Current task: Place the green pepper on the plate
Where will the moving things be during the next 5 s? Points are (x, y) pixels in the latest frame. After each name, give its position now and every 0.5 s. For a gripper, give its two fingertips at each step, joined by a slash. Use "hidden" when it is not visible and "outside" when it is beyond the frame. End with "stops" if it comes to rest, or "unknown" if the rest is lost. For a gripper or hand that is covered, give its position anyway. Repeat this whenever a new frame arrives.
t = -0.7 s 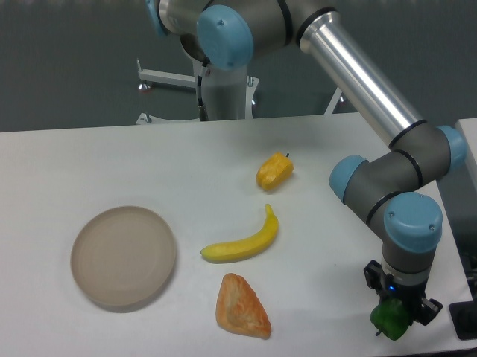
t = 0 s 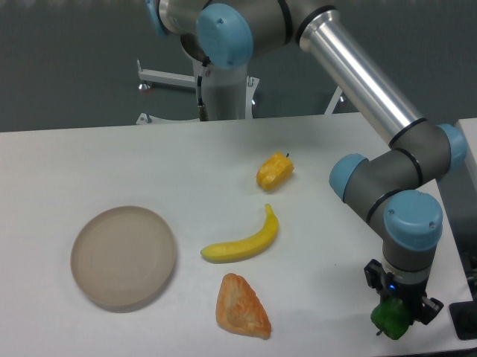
green bell pepper: (393, 316) (373, 311) (340, 302) (264, 276) (188, 249) (145, 248) (132, 255) (127, 259) stops
gripper: (409, 319)/(391, 306) (406, 319)/(388, 306) (360, 304)/(343, 291) (279, 272)/(262, 261) (196, 241)/(180, 232) (152, 243)/(136, 235) (147, 253)/(130, 247) (138, 259)/(122, 252) stops

